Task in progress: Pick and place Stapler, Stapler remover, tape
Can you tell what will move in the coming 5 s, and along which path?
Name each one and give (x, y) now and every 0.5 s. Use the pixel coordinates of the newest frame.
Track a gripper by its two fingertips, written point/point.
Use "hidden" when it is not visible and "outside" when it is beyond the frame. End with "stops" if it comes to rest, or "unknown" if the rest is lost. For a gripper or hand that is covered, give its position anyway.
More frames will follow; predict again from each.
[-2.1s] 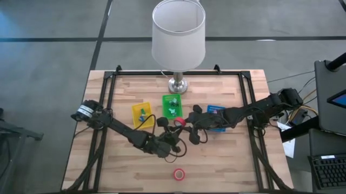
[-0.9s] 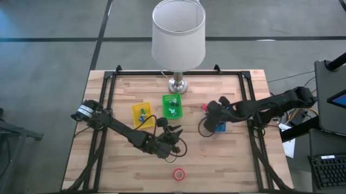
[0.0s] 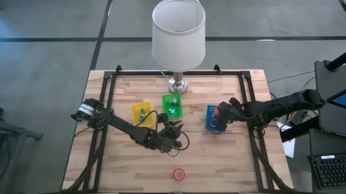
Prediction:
red tape roll: (179, 174) (179, 174) (179, 174) (179, 174) (179, 174) (179, 172) (179, 169) (180, 166) (185, 146) (189, 129) (190, 127)
robot's left gripper: (181, 120)/(182, 123) (182, 122)/(183, 125) (186, 147)/(186, 150) (182, 161)/(181, 165) (182, 166)/(180, 174) (180, 168)/(179, 175) (179, 167)/(178, 172) (182, 161)/(182, 162) (189, 135)/(189, 136) (188, 125)/(189, 125) (187, 123)/(187, 124)
robot's right gripper: (217, 115)/(220, 111) (212, 111)/(215, 106) (204, 121)/(206, 116) (203, 123)/(205, 118) (203, 123)/(205, 118) (202, 123)/(204, 117) (199, 122)/(200, 116) (199, 122)/(200, 116) (195, 127)/(196, 122) (190, 132)/(191, 127) (187, 131)/(188, 128)

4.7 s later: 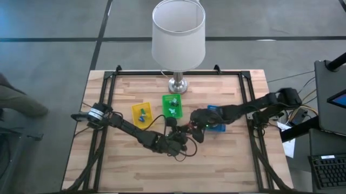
red tape roll: (190, 128) (190, 127) (199, 125) (212, 123) stops
robot's left gripper: (188, 124)/(188, 125) (188, 123)/(188, 125) (187, 123)/(188, 126) (186, 123)/(187, 127) (185, 123)/(187, 126) (185, 123)/(187, 126) (185, 123)/(187, 126) (185, 123)/(187, 126) (184, 122)/(186, 126) (165, 116)/(167, 120) (154, 117)/(156, 121)
robot's right gripper: (187, 132)/(188, 127) (189, 131)/(190, 128) (198, 129)/(199, 126) (212, 123)/(213, 120) (214, 128)/(215, 125) (213, 125)/(214, 121) (211, 124)/(212, 120) (212, 121)/(213, 115) (213, 118)/(215, 111) (214, 111)/(215, 103) (214, 111)/(215, 103)

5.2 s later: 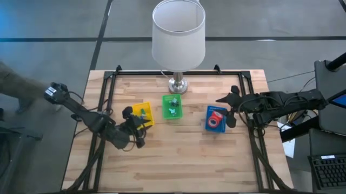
robot's left gripper: (151, 120)/(152, 124) (148, 120)/(148, 124) (138, 111)/(138, 115) (135, 112)/(135, 115) stops
robot's right gripper: (214, 110)/(216, 102) (220, 107)/(221, 99) (234, 102)/(235, 94) (240, 99)/(241, 91) (235, 101)/(236, 93) (226, 112)/(226, 104) (221, 116)/(220, 109) stops

